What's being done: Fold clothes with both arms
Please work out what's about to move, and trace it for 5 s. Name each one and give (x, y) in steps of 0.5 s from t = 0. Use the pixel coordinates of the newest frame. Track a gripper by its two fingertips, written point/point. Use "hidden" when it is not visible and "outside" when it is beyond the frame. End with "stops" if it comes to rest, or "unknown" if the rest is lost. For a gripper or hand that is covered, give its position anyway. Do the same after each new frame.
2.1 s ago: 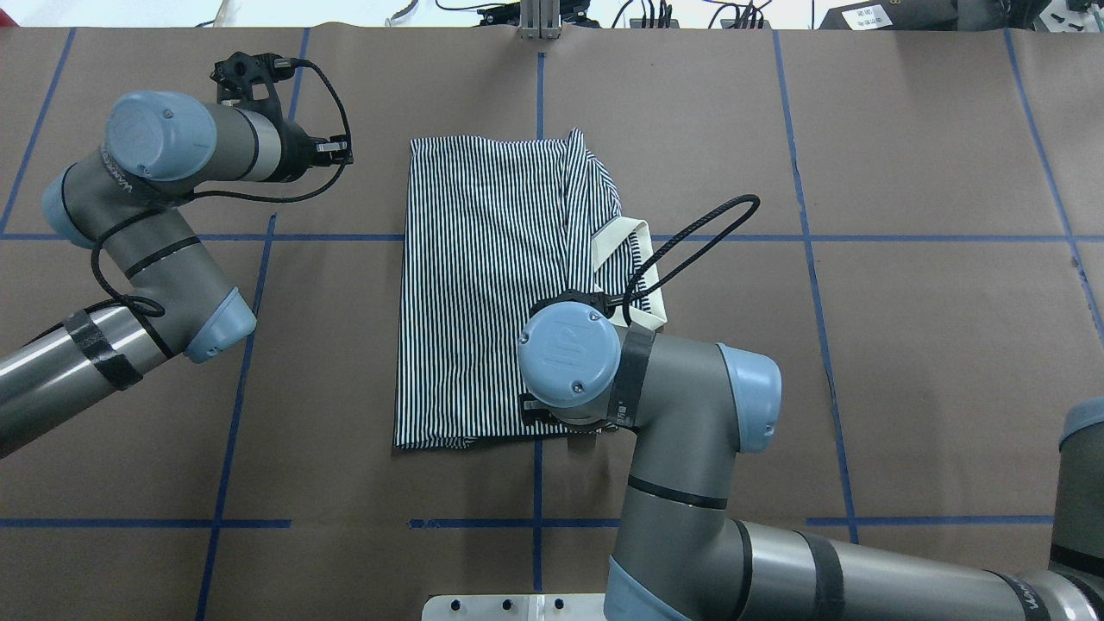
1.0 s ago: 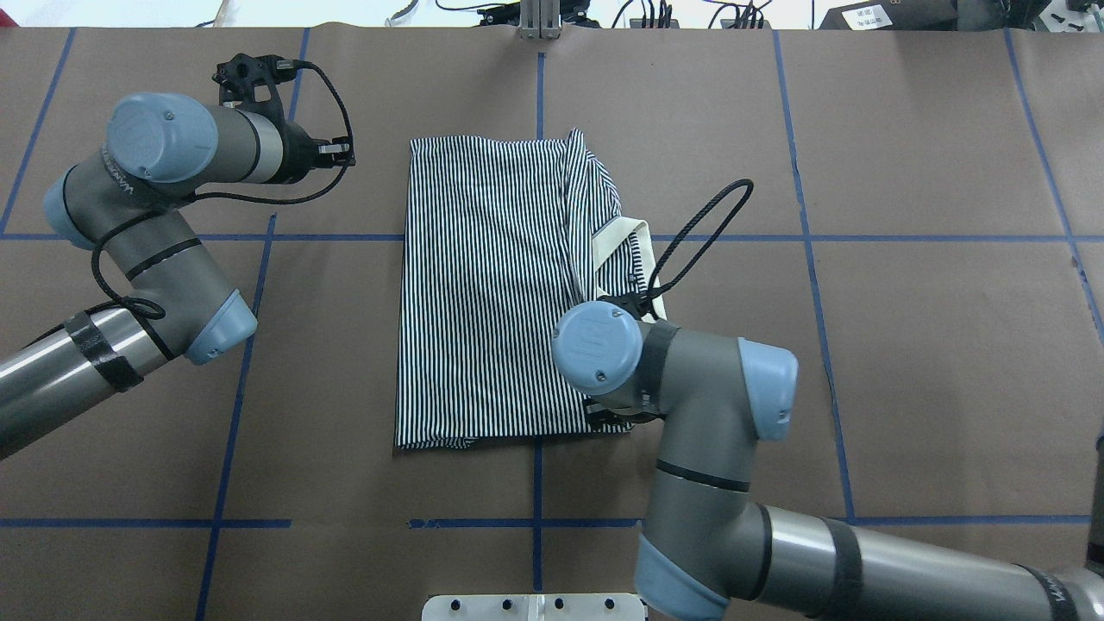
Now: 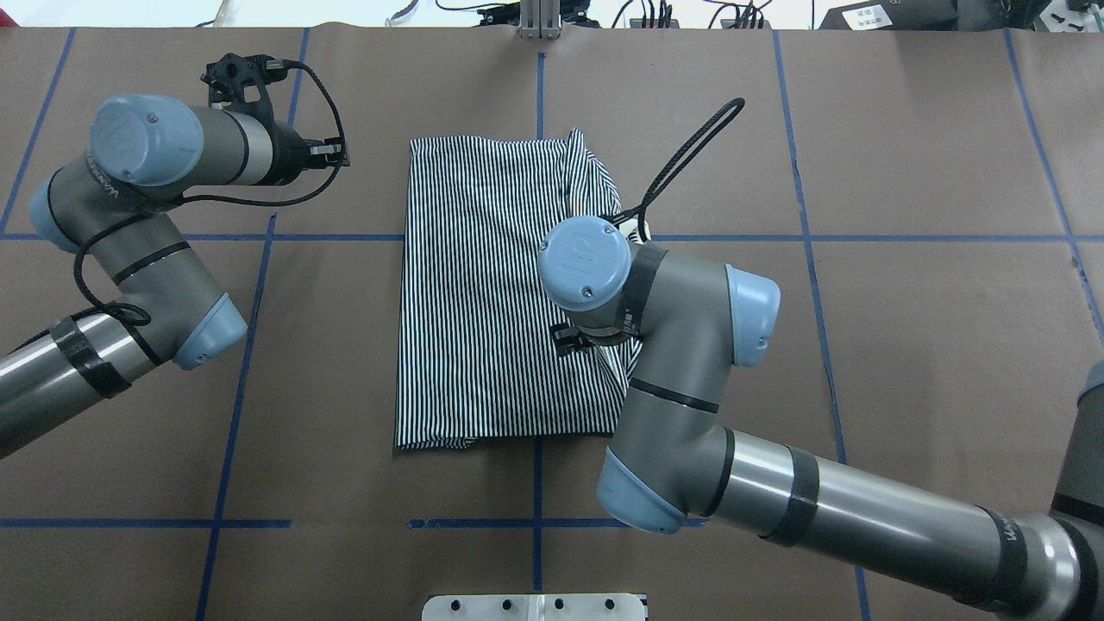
robot's left gripper: (325, 163)/(348, 160) (321, 165)/(344, 162) (321, 165)/(344, 162) (318, 166)/(340, 163) (318, 165)/(340, 162) (319, 164)/(341, 161) (320, 165)/(343, 162) (320, 165)/(343, 162) (323, 166)/(345, 162) (343, 258)/(366, 246) (372, 412)/(401, 398)
robot's right gripper: (591, 348)/(652, 325) (575, 330)/(633, 309) (630, 296)/(688, 275) (628, 295)/(692, 283) (575, 331)/(634, 352) (580, 366)/(624, 398) (591, 383)/(632, 414) (602, 395)/(623, 411) (602, 402)/(604, 404) stops

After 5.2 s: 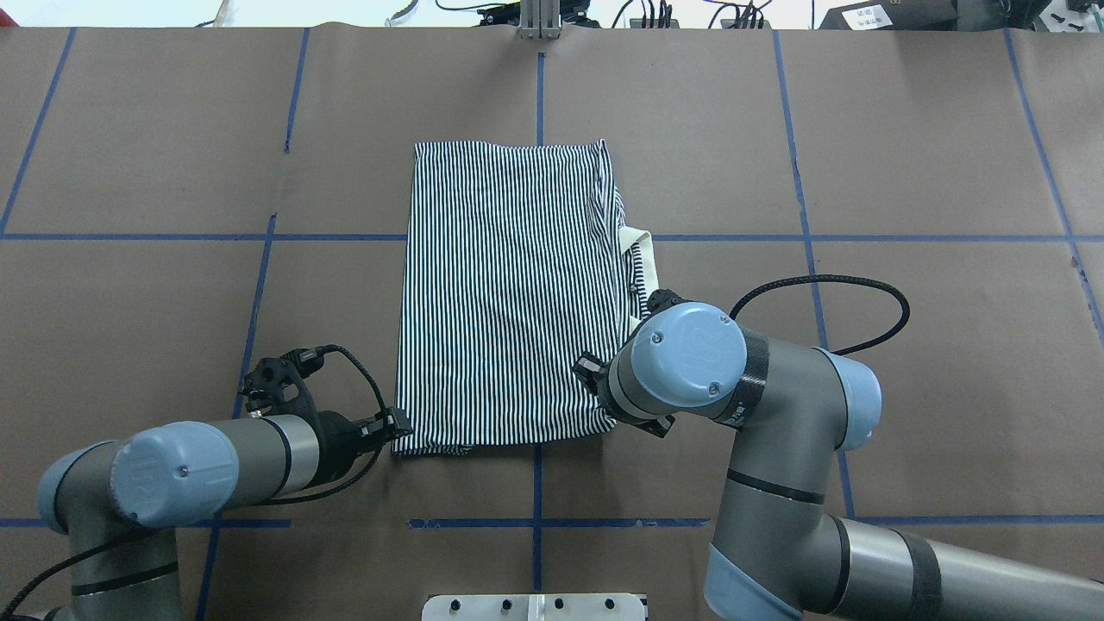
striped shirt with white collar: (518, 297) (518, 297) (518, 297) (527, 299) (534, 276) (532, 250) (528, 240) (525, 223) stops
robot's left gripper: (381, 435)/(410, 422) (397, 453)/(423, 441) (415, 444)/(416, 444) (422, 435)/(424, 435) (434, 306)/(435, 305) (422, 218)/(423, 218) (423, 152)/(424, 152) (393, 94)/(413, 90) (376, 131)/(392, 128) (302, 177)/(303, 177) (91, 140)/(92, 140)
robot's right gripper: (606, 403)/(608, 405) (606, 402)/(608, 404) (608, 402)/(610, 404) (627, 407)/(630, 409) (616, 293)/(618, 295) (602, 202)/(604, 205) (591, 151)/(597, 159) (594, 91)/(627, 133) (614, 90)/(654, 139) (752, 105)/(803, 144) (956, 143)/(1017, 153)

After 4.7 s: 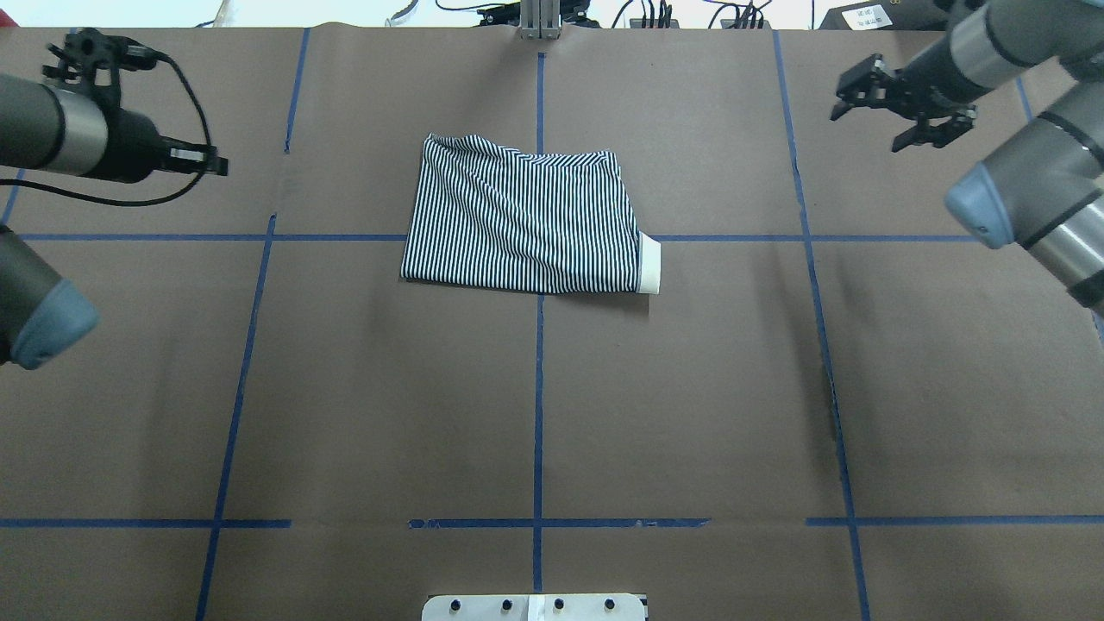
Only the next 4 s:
robot's left gripper: (217, 167)/(218, 167) (7, 126)/(17, 130) outside outside outside outside outside stops
robot's right gripper: (843, 119)/(899, 146) (1026, 157)/(1089, 156) (1097, 186)/outside (1100, 204)/outside outside outside outside outside outside

